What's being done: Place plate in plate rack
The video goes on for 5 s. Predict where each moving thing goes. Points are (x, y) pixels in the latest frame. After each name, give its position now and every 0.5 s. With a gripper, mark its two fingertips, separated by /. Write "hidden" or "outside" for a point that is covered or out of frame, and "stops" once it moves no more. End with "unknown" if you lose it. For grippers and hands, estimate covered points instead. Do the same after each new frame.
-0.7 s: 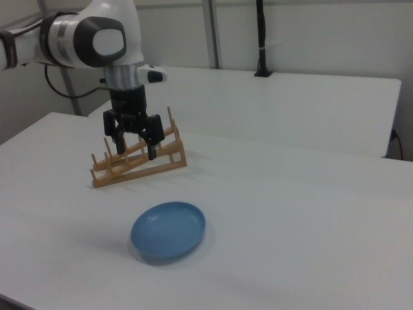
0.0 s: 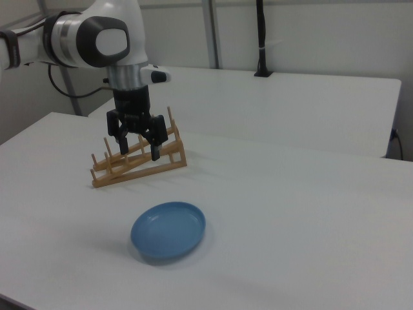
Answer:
blue plate: (168, 230) (168, 230) (168, 230) (168, 230) (168, 230) (168, 227) (166, 222) (165, 218) (159, 186) (149, 138) (138, 110)
robot gripper: (124, 154)/(156, 160) (138, 165)/(171, 172) (153, 177)/(186, 186) (168, 193)/(199, 203) (182, 209)/(212, 219) (189, 216)/(213, 224) (191, 216)/(207, 222) (193, 217)/(200, 219) (186, 182)/(190, 183) (173, 125)/(177, 125) (156, 91)/(160, 91)

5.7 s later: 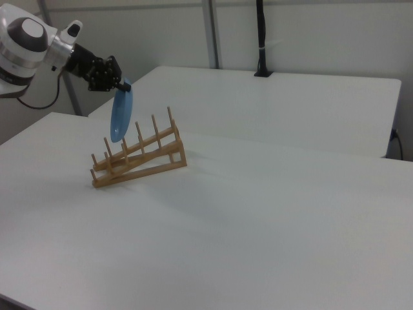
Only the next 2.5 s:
blue plate: (121, 110) (118, 121) (116, 130) (116, 133) (116, 137) (116, 140)
robot gripper: (127, 89)/(130, 87) (121, 99)/(126, 95) (116, 107)/(124, 103) (113, 113)/(129, 113) (111, 118)/(133, 122) (110, 122)/(137, 129)

